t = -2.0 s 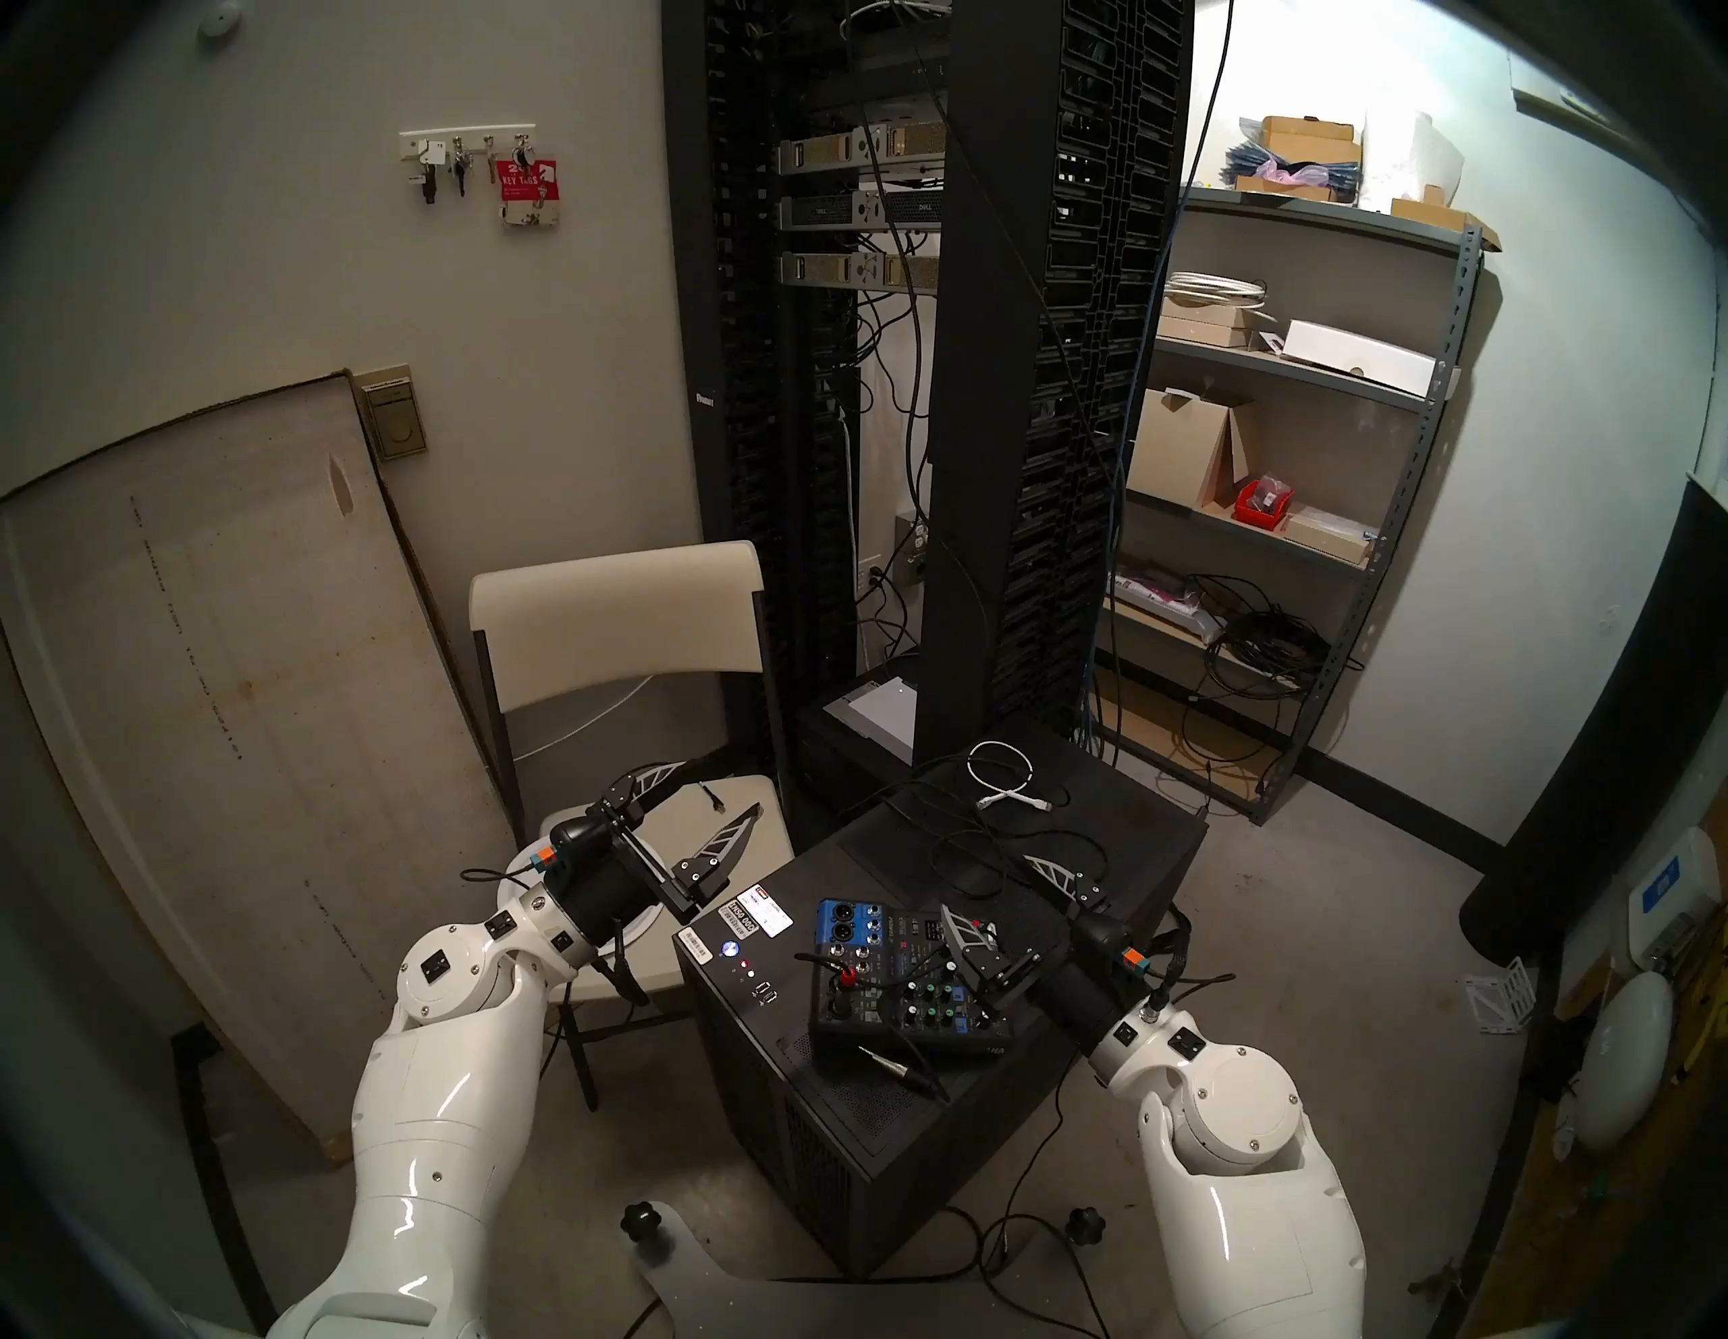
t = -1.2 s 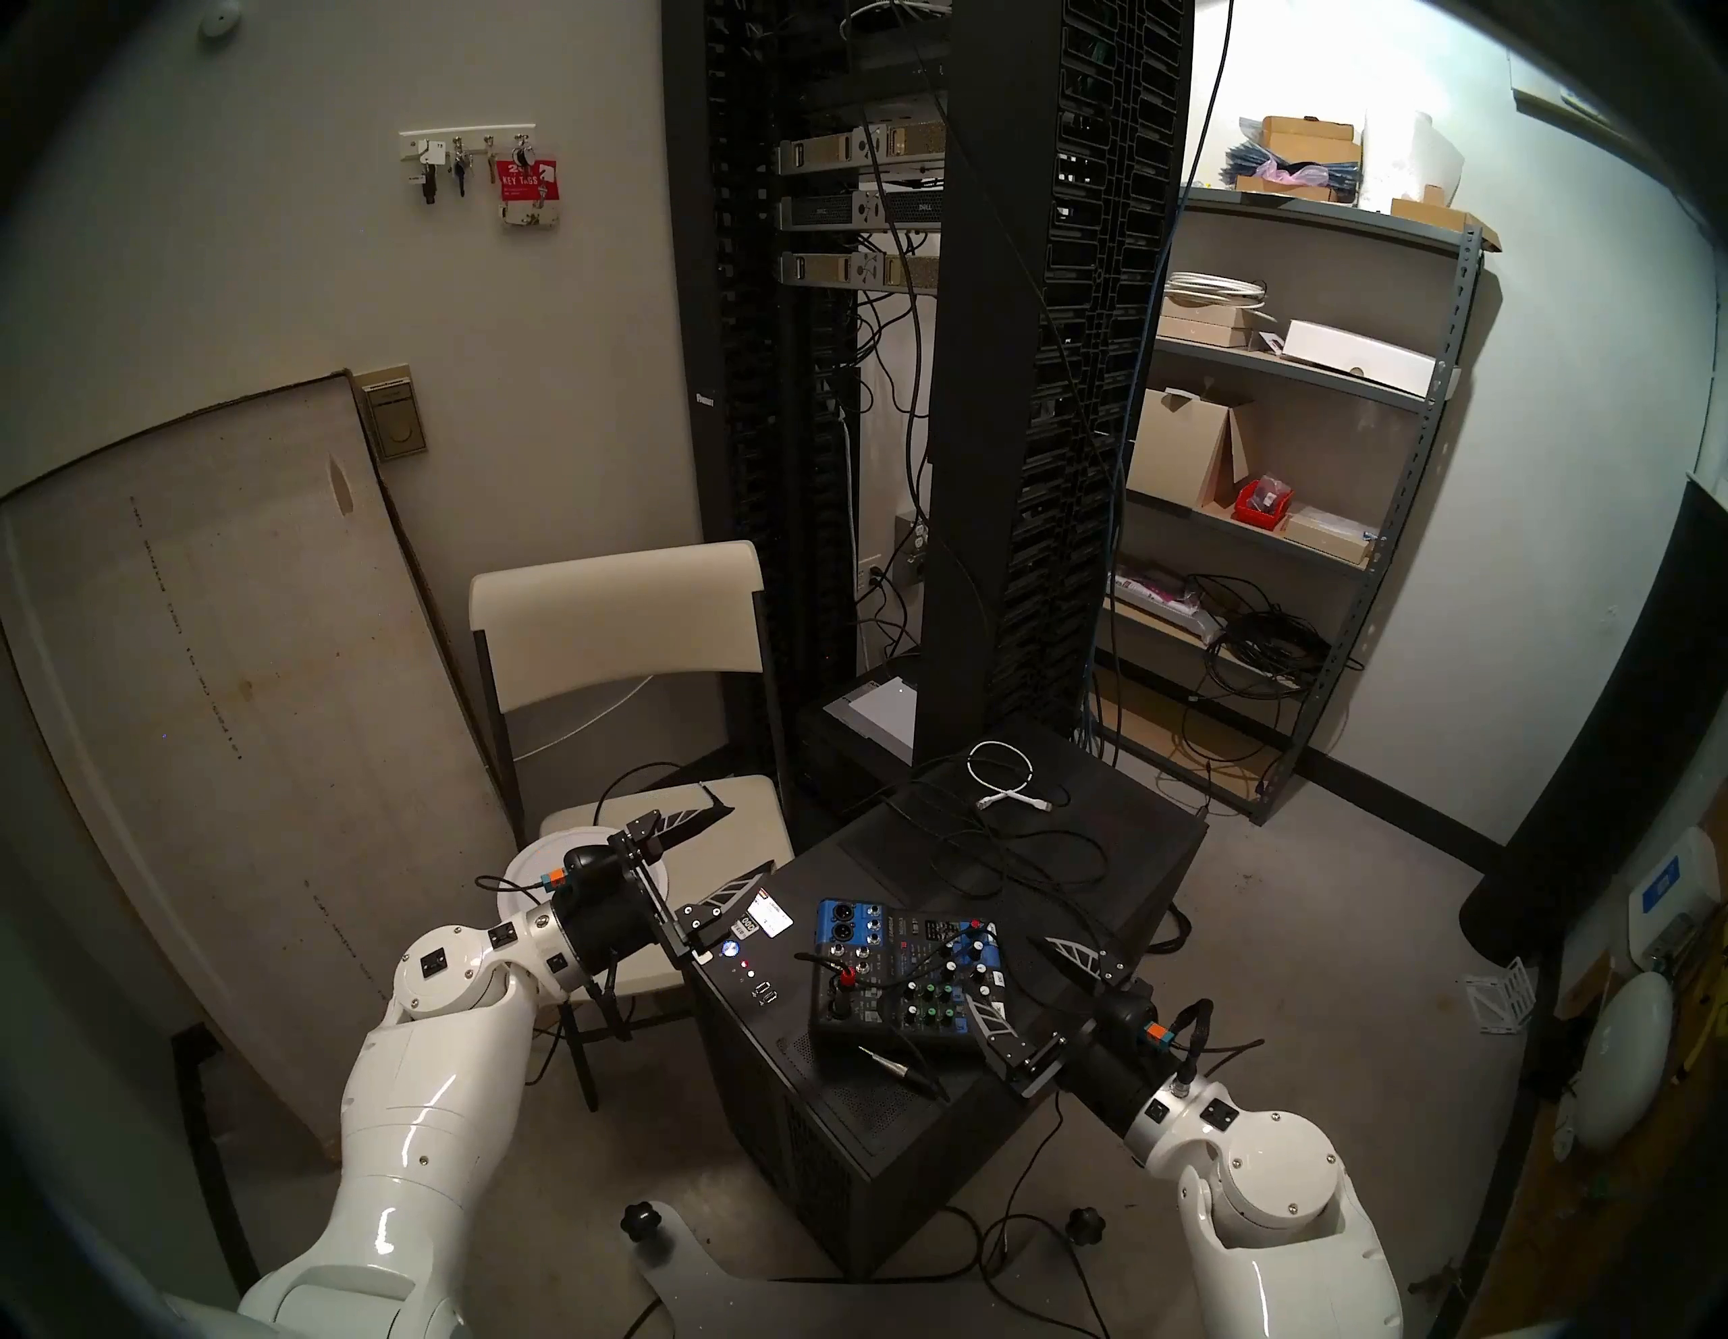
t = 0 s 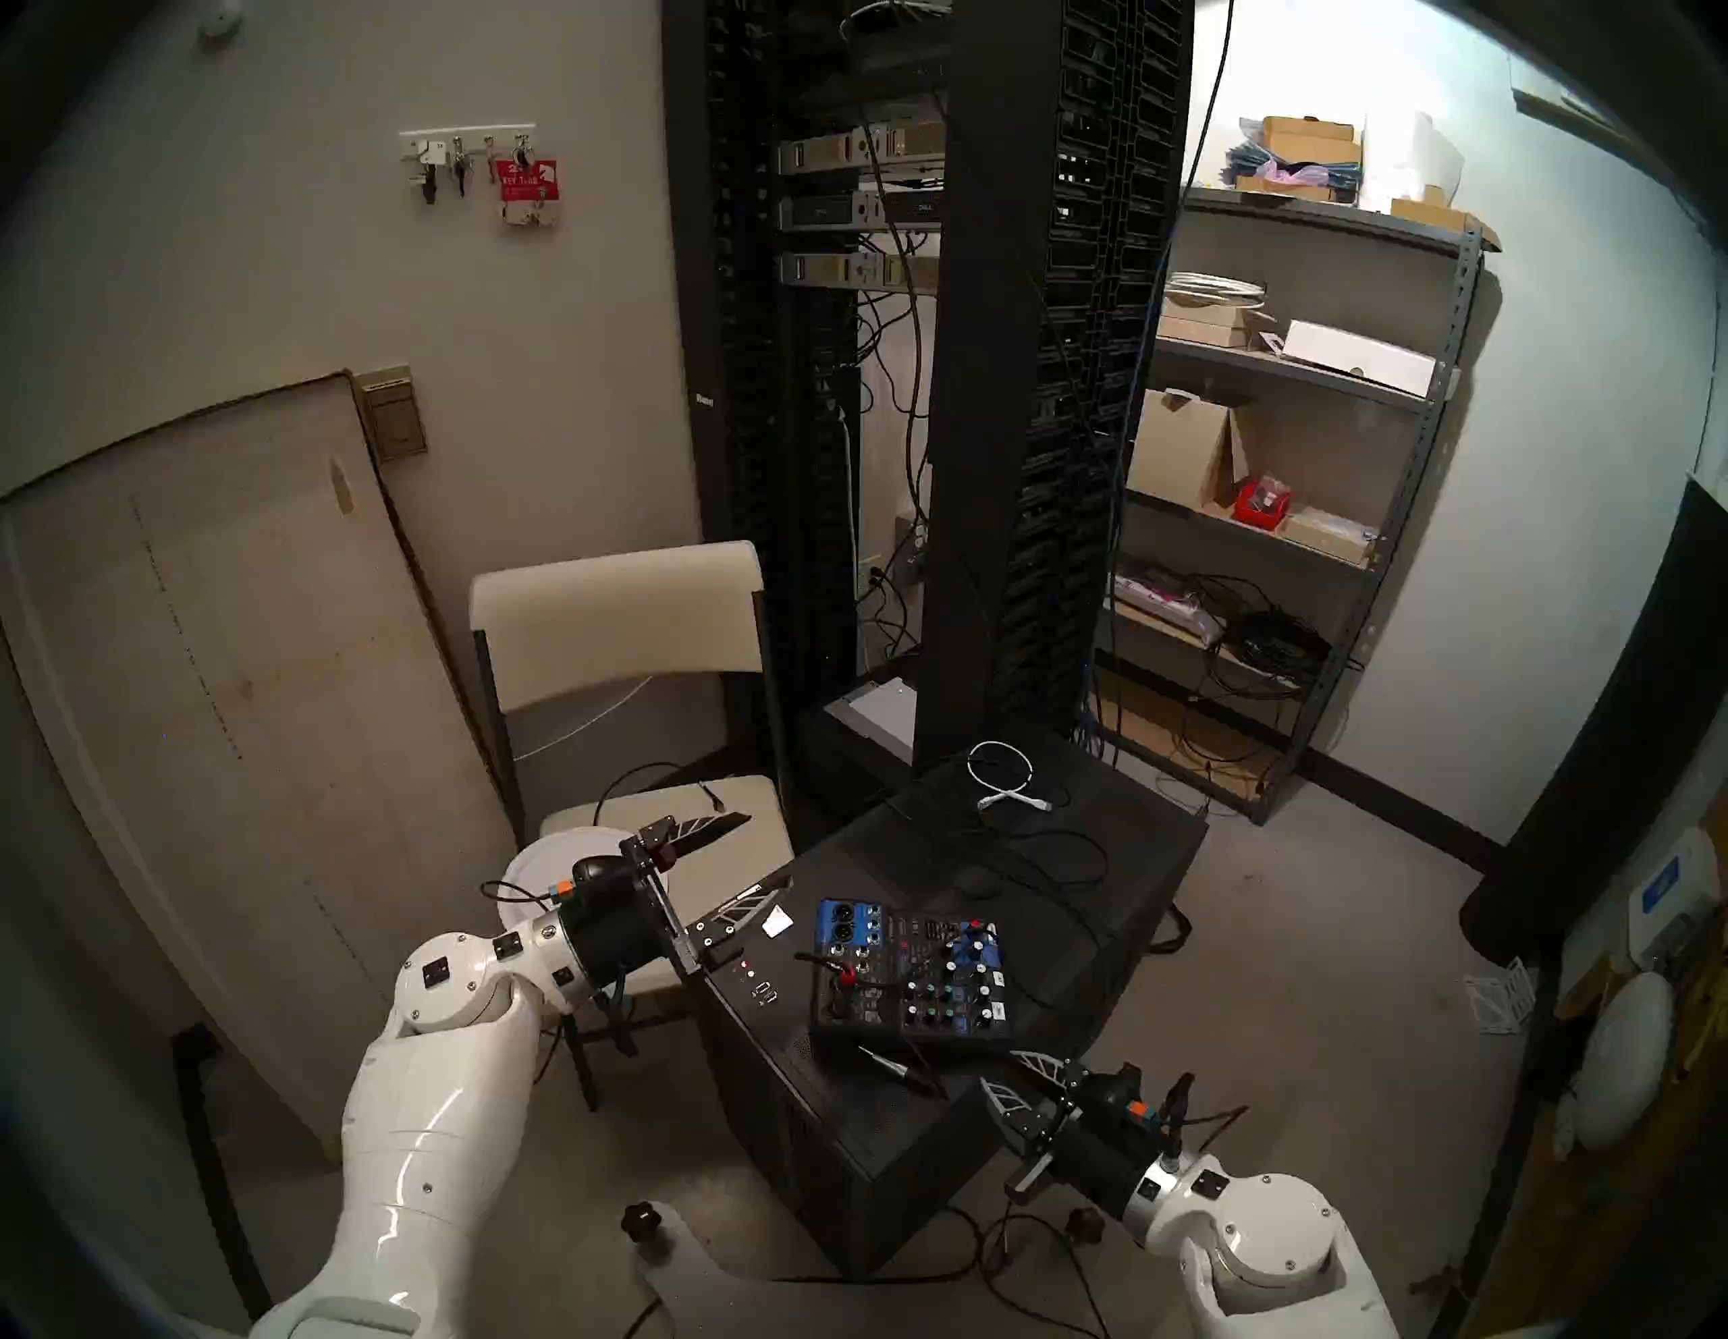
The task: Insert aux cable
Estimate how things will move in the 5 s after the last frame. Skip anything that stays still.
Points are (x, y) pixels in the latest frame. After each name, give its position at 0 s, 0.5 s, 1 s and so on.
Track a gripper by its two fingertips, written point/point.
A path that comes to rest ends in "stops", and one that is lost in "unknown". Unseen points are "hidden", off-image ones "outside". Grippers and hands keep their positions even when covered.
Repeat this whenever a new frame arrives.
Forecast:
black aux cable with silver plug: (899, 1037) (899, 1037) (899, 1037) (899, 1037) (899, 1037) (899, 1037) (896, 1042) (915, 1039) (929, 1029) (942, 1018) (950, 1012)
robot's left gripper: (745, 816)/(785, 874) (728, 785)/(772, 842) (712, 773)/(758, 828) stops
robot's right gripper: (1001, 1044)/(968, 1071) (977, 1067)/(955, 1086) (975, 1060)/(957, 1076) (985, 1079)/(962, 1101) (975, 1083)/(932, 1129) (946, 1080)/(914, 1112) (947, 1076)/(940, 1082) (968, 1047)/(966, 1049) (978, 1036)/(976, 1037) (1010, 1016)/(1008, 1018) (1008, 997)/(1006, 998)

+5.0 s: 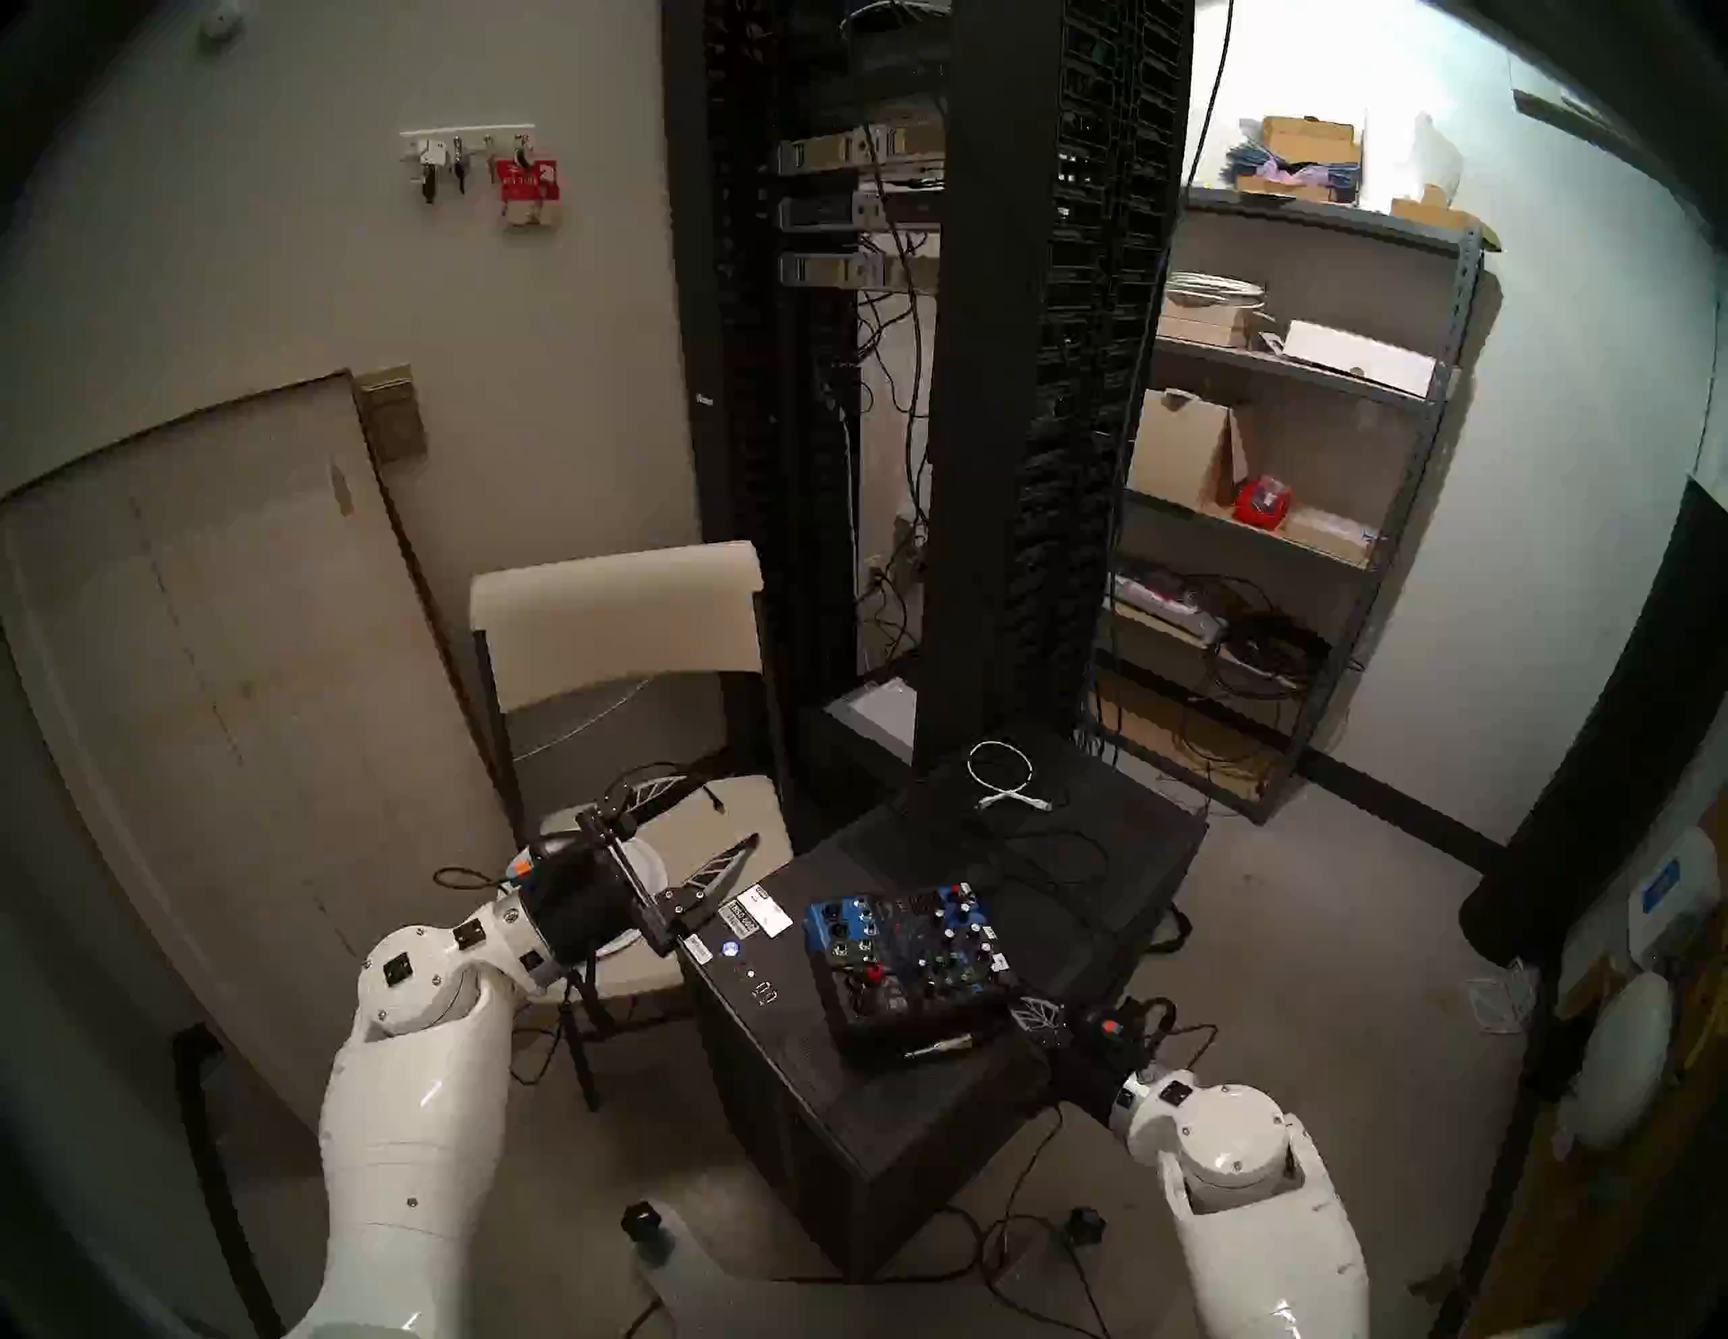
black aux cable with silver plug: (950, 1012) (950, 1002) (961, 1004) (975, 986) (980, 975) (981, 965) stops
robot's left gripper: (706, 777)/(752, 834) (702, 797)/(742, 852) (709, 805)/(744, 859) (715, 822)/(744, 873) (748, 846)/(772, 897) (771, 854)/(793, 906) (814, 880)/(831, 937) (838, 907)/(854, 967) (843, 903)/(863, 960) (819, 893)/(841, 948) (790, 869)/(815, 918)
robot's right gripper: (1008, 997)/(1006, 998) (1005, 976)/(1003, 978) (1019, 993)/(1017, 995) (1037, 961)/(1034, 963) (1015, 930)/(1013, 932) (1002, 910)/(1000, 912) (1004, 892)/(1002, 893) stops

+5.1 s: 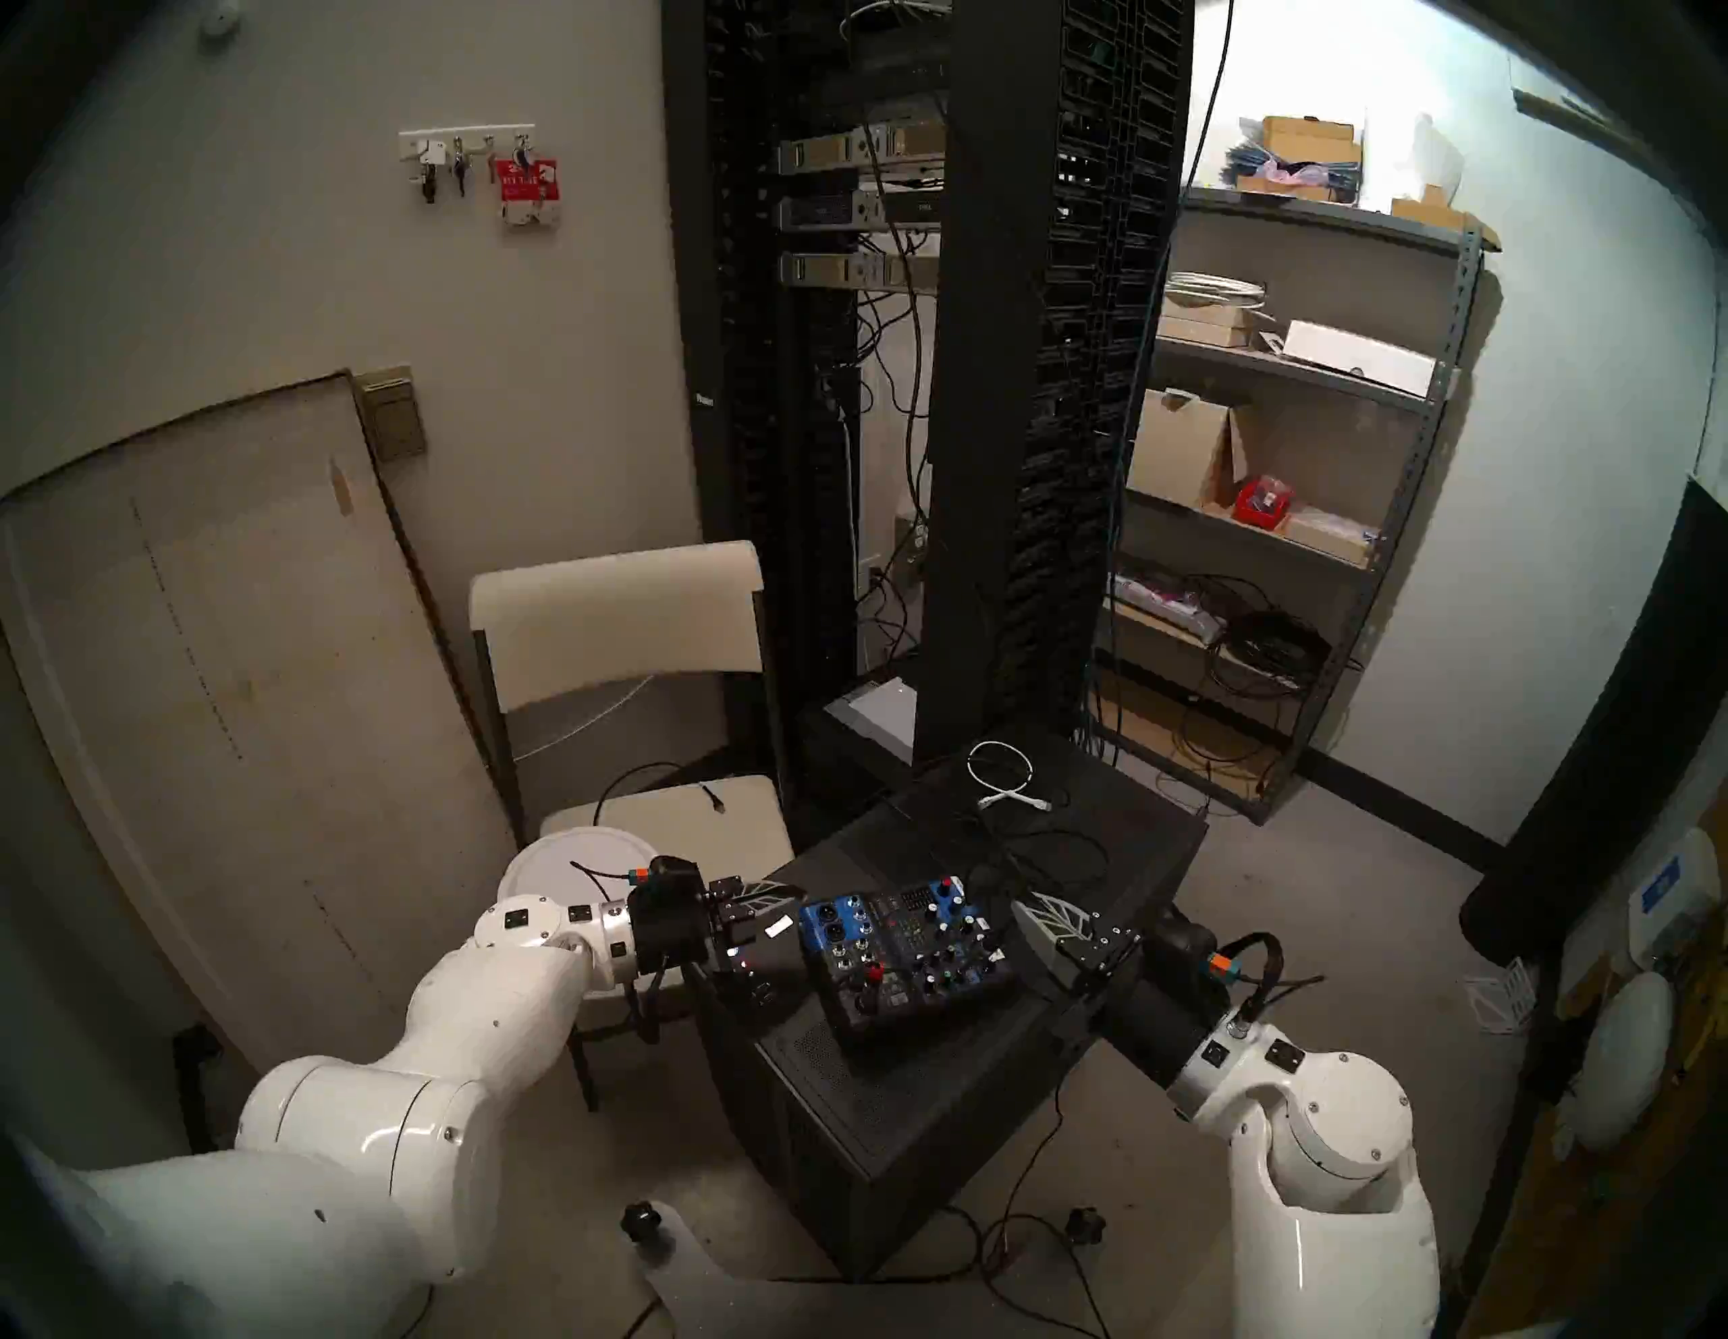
robot's left gripper: (787, 866)/(812, 914) (794, 896)/(796, 901) (790, 894)/(793, 899) (792, 896)/(796, 901) (800, 893)/(803, 898) (799, 895)/(802, 899) (800, 897)/(801, 900) (802, 907)/(804, 909) stops

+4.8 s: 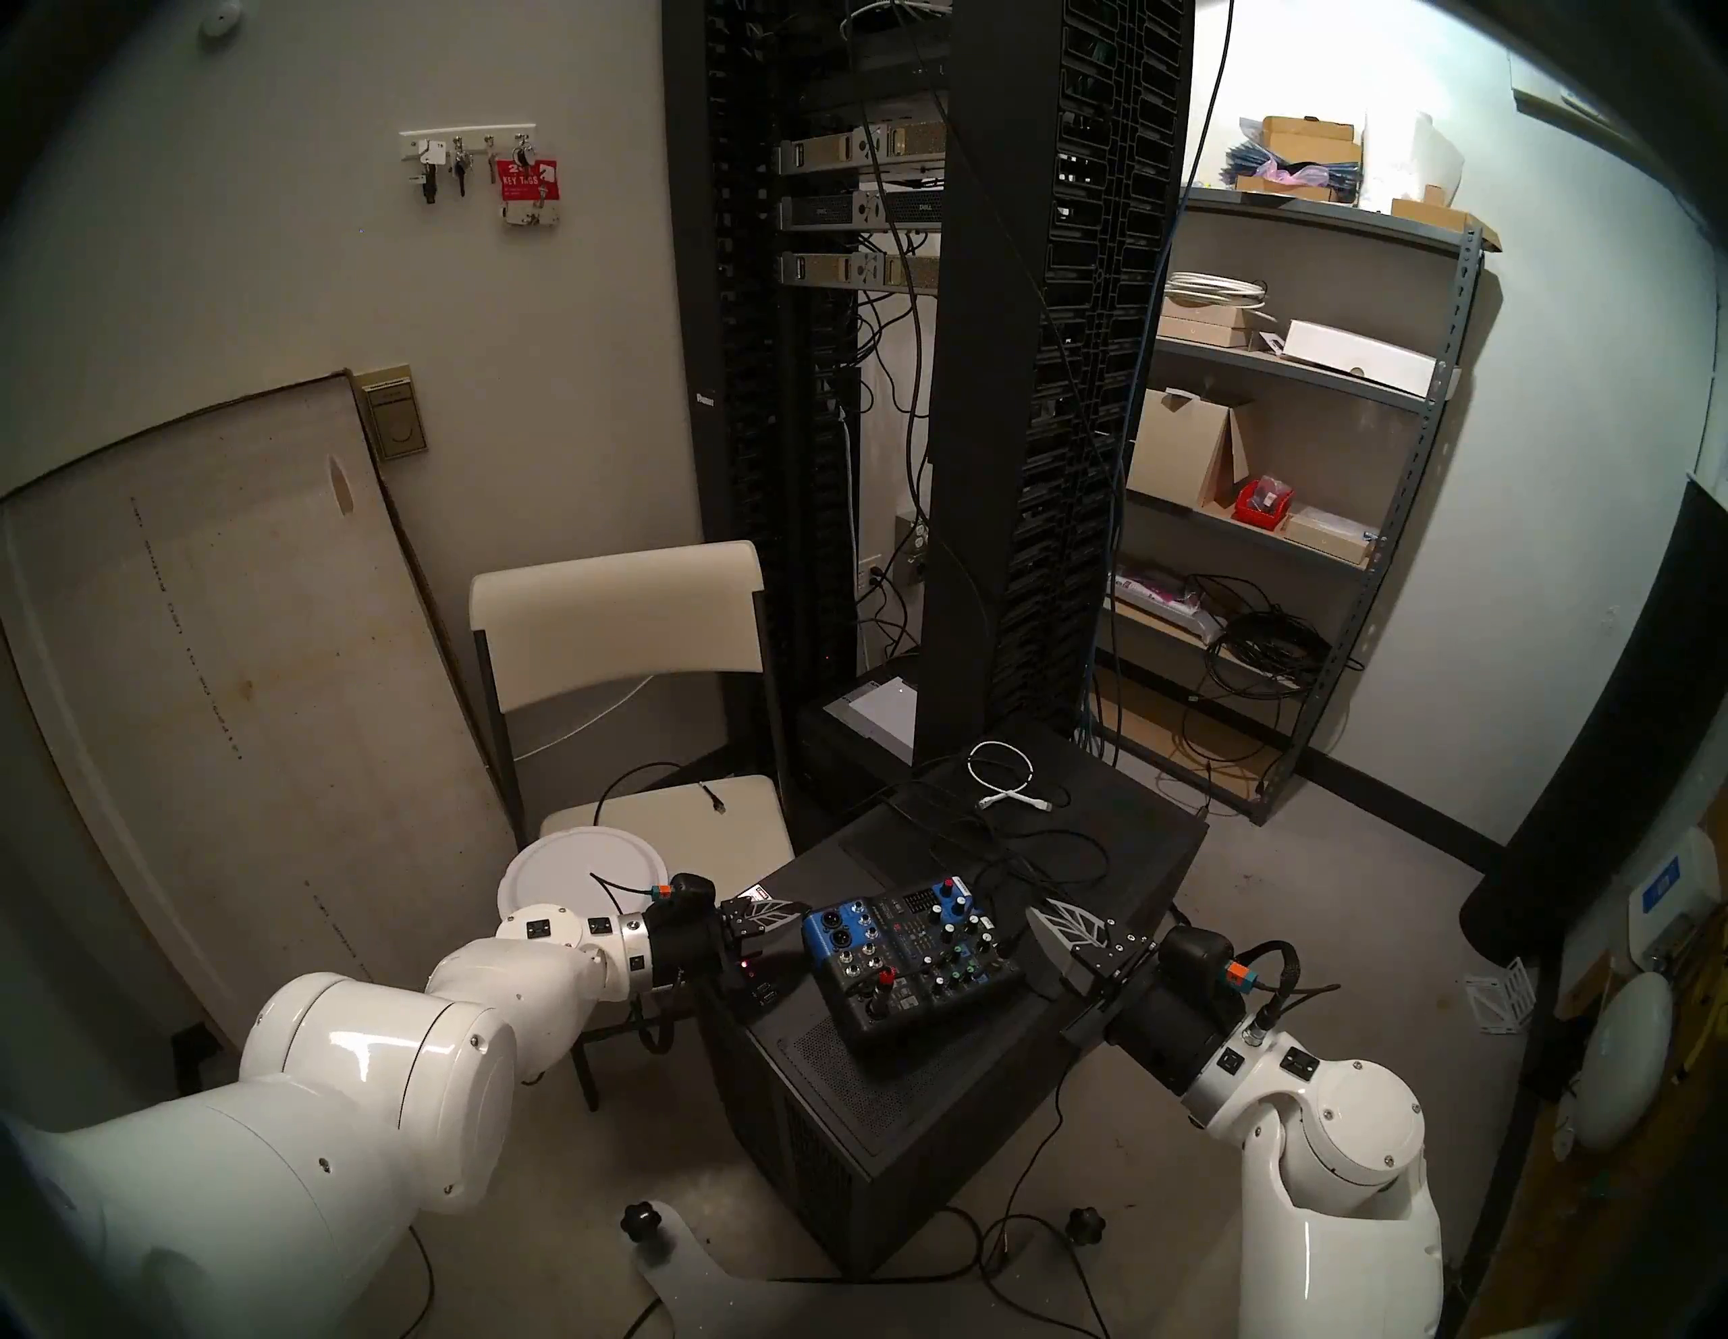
robot's left gripper: (806, 910)/(807, 912) (823, 938)/(824, 940) (824, 937)/(825, 939) (826, 924)/(827, 926) (808, 887)/(809, 889) (813, 822)/(814, 824) (843, 795)/(844, 797) (851, 813)/(852, 815) (841, 793)/(853, 813) (837, 790)/(863, 843) (810, 832)/(836, 900)
robot's right gripper: (1026, 897)/(1024, 899) (1024, 898)/(1021, 900) (1019, 900)/(1017, 901) (1013, 900)/(1011, 901) (1011, 901)/(1008, 903) (1006, 904)/(1004, 906) (1004, 906)/(1001, 908) (1000, 907)/(997, 908) stops

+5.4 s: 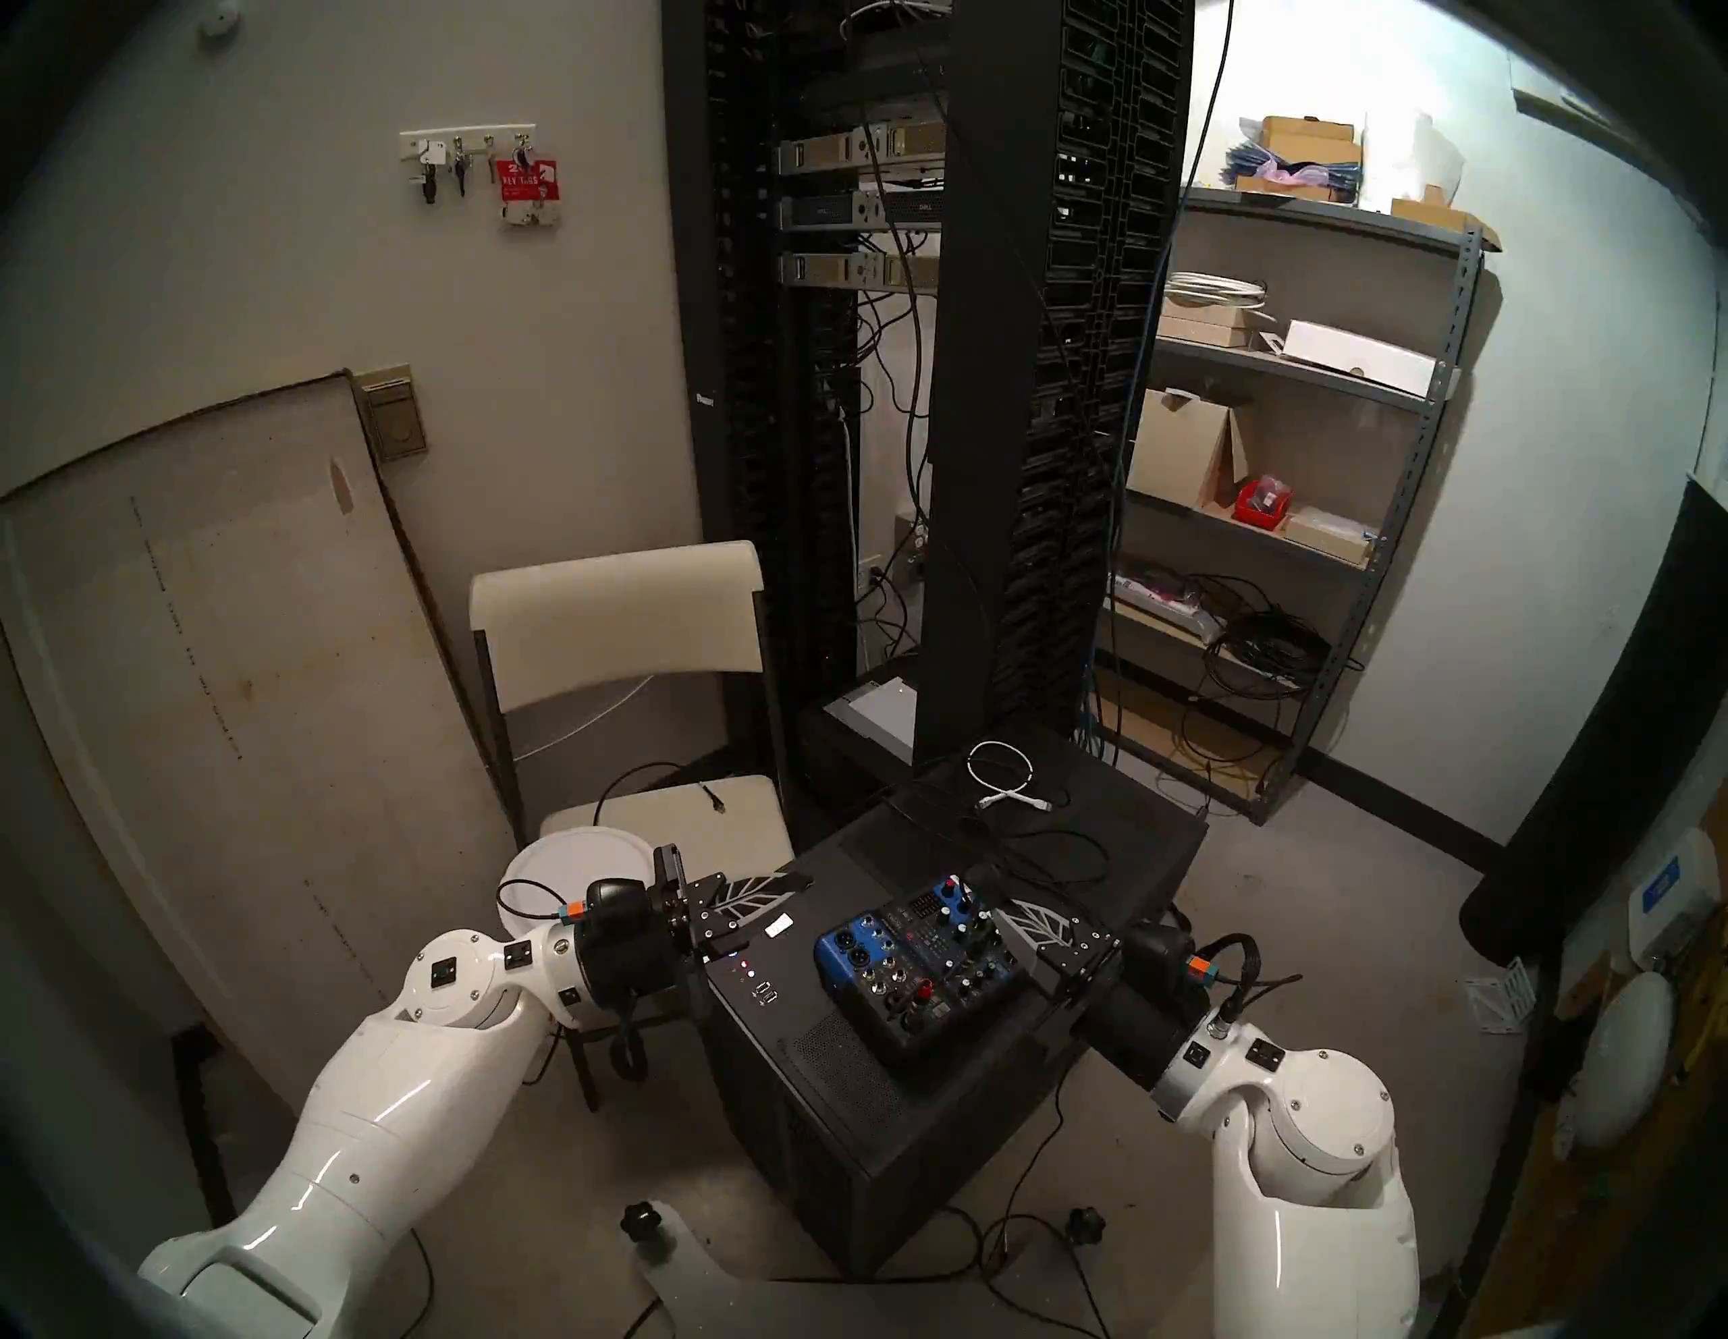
robot's left gripper: (801, 875)/(802, 880) (785, 874)/(786, 876) (790, 910)/(791, 911) (791, 925)/(792, 927) (801, 932)/(803, 934) (797, 934)/(798, 936) (799, 935)/(800, 937) (795, 913)/(804, 924) (797, 912)/(806, 924) (797, 945)/(798, 947) (791, 935)/(792, 937)

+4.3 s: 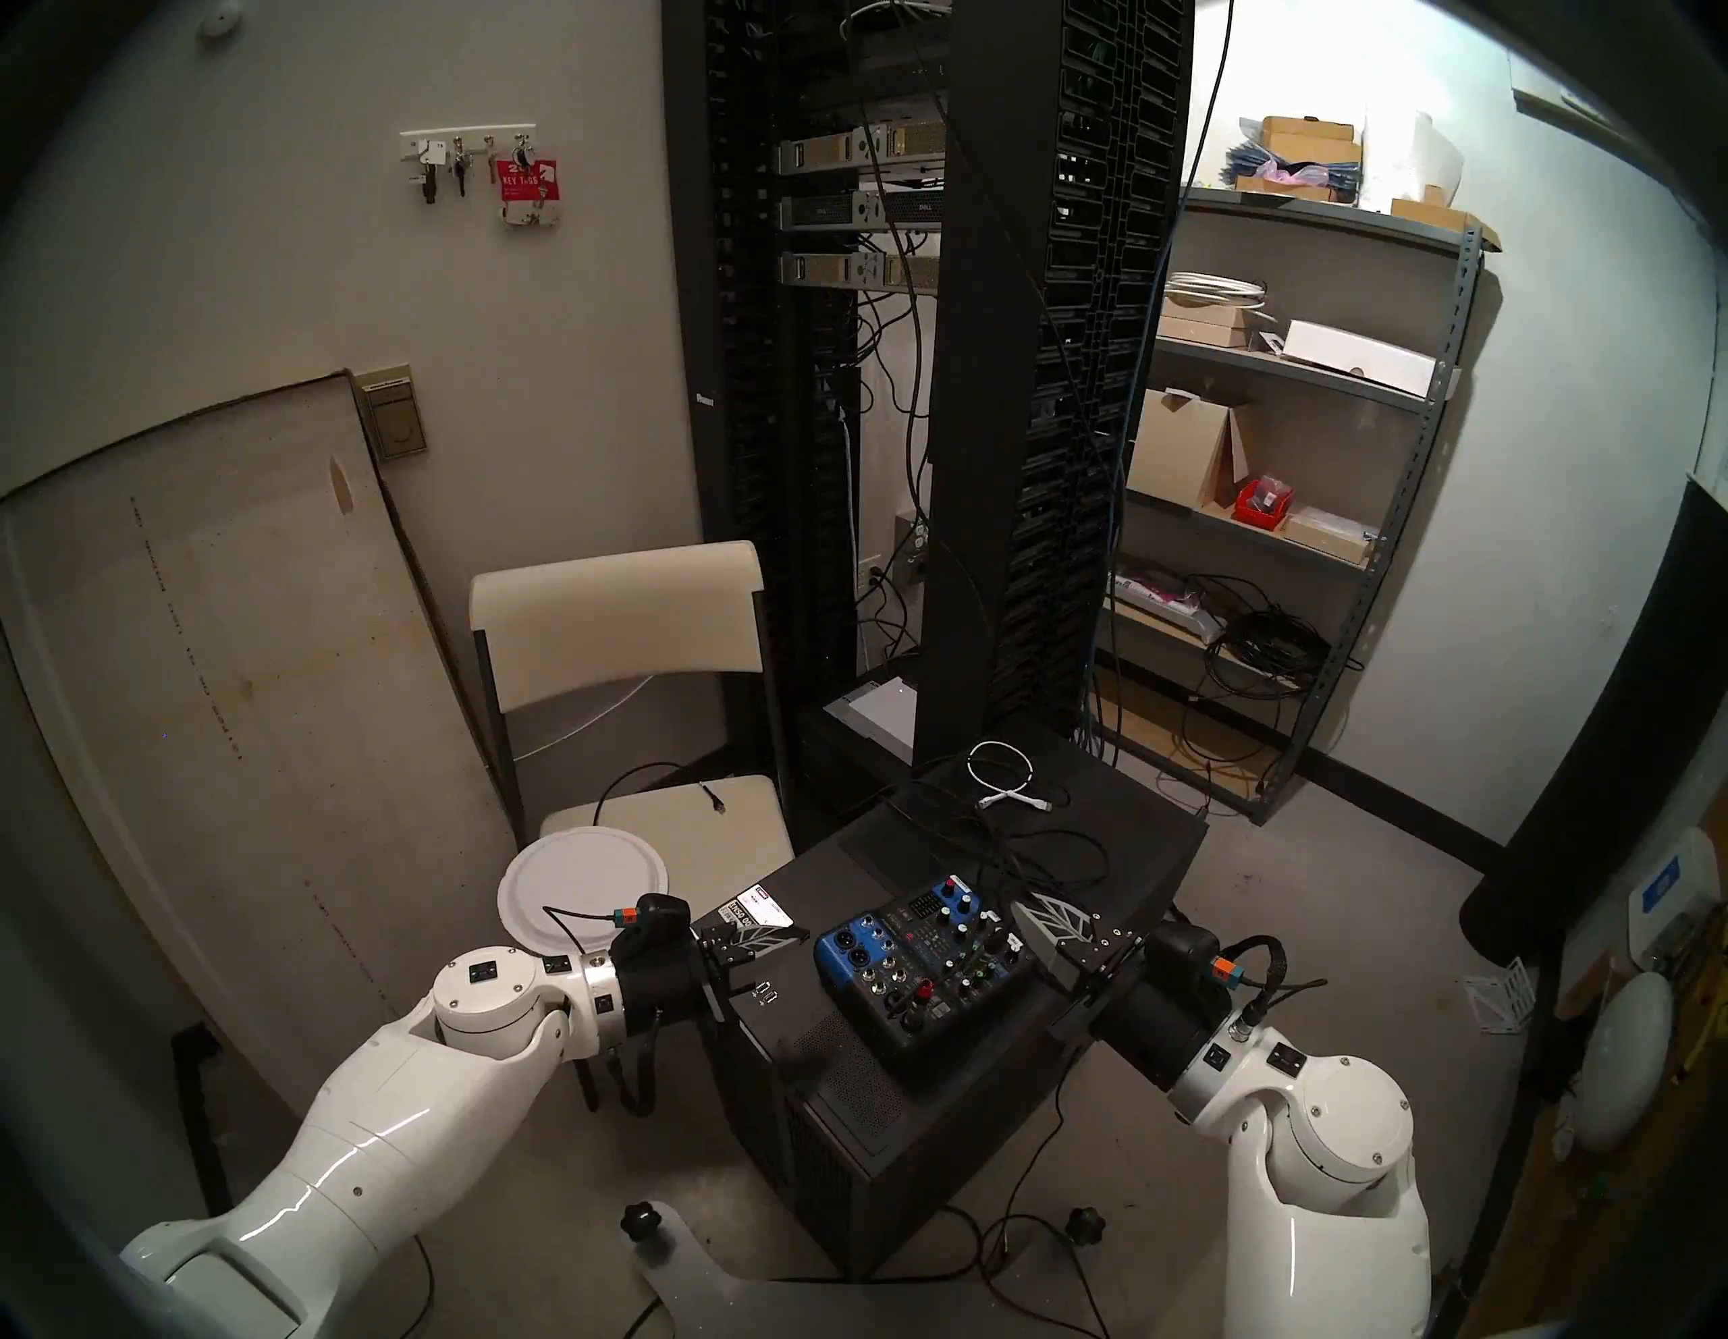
robot's left gripper: (802, 931)/(803, 933) (789, 944)/(790, 946) (800, 939)/(801, 941) (804, 942)/(805, 944) (810, 946)/(811, 947) (811, 946)/(813, 948) (832, 976)/(833, 978) (827, 979)/(828, 980) (798, 936)/(800, 937) (866, 944)/(867, 946) (904, 962)/(908, 968)
robot's right gripper: (1011, 892)/(1009, 894) (1008, 893)/(1006, 895) (1009, 894)/(1006, 896) (1014, 895)/(1011, 896) (1015, 896)/(1013, 897) (1013, 896)/(1011, 898) (1012, 897)/(1010, 898) (1010, 896)/(1008, 897) (994, 902)/(991, 904) (978, 921)/(976, 924) (970, 928)/(968, 930)

